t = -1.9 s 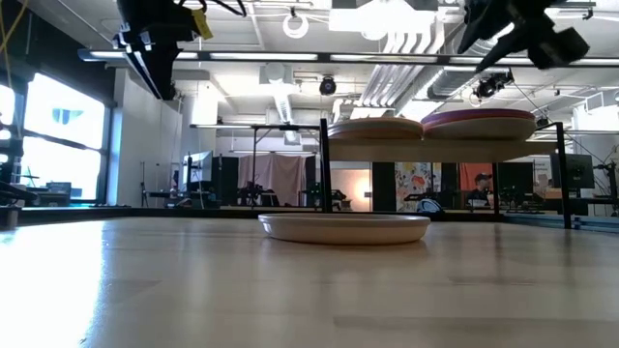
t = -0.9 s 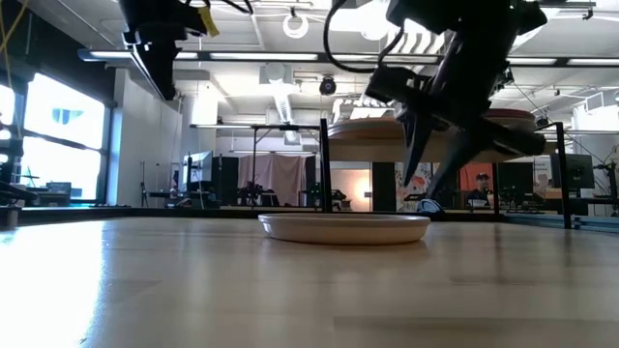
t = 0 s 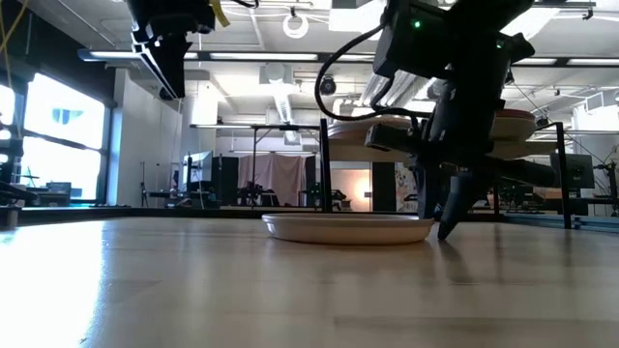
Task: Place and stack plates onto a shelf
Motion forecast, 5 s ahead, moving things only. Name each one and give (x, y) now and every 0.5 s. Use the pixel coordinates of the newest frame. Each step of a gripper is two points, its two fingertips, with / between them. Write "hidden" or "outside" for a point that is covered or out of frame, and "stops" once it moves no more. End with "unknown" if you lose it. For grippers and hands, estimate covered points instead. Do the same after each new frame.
beige plate: (348, 228) (347, 166) (345, 105) (350, 56) (366, 37) (374, 46) (367, 76) (369, 97) (373, 109) stops
robot's left gripper: (179, 97)/(183, 98) (180, 97)/(183, 98) (183, 97)/(186, 97) (217, 90)/(219, 90) (237, 85)/(241, 85) (232, 89)/(237, 89) stops
robot's right gripper: (423, 235)/(437, 238) (429, 219)/(430, 219) (415, 132)/(415, 132) (402, 79)/(402, 79) (396, 45)/(396, 45) (403, 48)/(403, 48) (389, 81)/(389, 81) (389, 105)/(389, 105) (395, 120)/(395, 120) (393, 128)/(393, 128) (394, 128)/(394, 129)

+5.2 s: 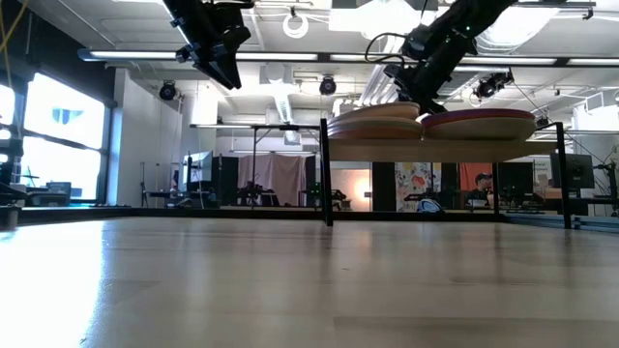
robot's left gripper: (232, 88)/(239, 88) (232, 88)/(239, 88) (232, 88)/(239, 88) (233, 88)/(239, 88) (233, 88)/(239, 88) (233, 88)/(239, 88) (233, 88)/(239, 88) (233, 88)/(239, 88) (241, 82)/(246, 80) (252, 30)/(256, 24) (221, 45)/(223, 38)
robot's right gripper: (394, 129)/(394, 129) (397, 130)/(398, 130) (395, 129)/(395, 129) (396, 130)/(396, 130) (398, 131)/(398, 131) (394, 128)/(400, 132) (391, 91)/(399, 98) (412, 76)/(418, 85) (412, 32)/(414, 46) (448, 56)/(448, 71) (466, 75)/(464, 89)

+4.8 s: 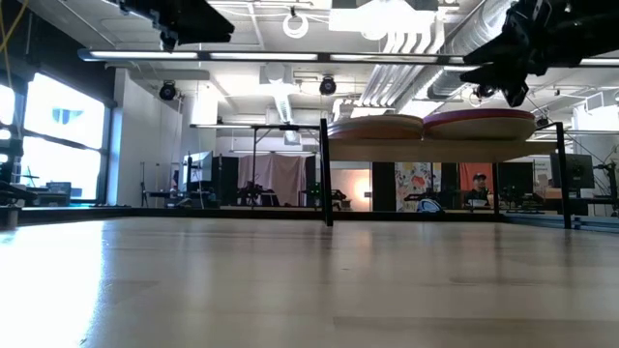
robot's left gripper: (233, 38)/(236, 31) (210, 60)/(212, 53) (189, 83)/(188, 77) (170, 106)/(167, 100) (168, 113)/(165, 109) (169, 110)/(165, 110) (169, 110)/(165, 110) (168, 108)/(165, 107) (168, 94)/(165, 92) (170, 91)/(170, 89) (166, 83)/(167, 79)
robot's right gripper: (462, 63)/(460, 77) (465, 95)/(463, 109) (463, 102)/(460, 116) (463, 108)/(462, 122) (462, 111)/(461, 124) (471, 131)/(469, 142) (471, 131)/(469, 142) (473, 111)/(470, 123) (476, 93)/(473, 107) (479, 82)/(475, 96) (479, 82)/(475, 96)

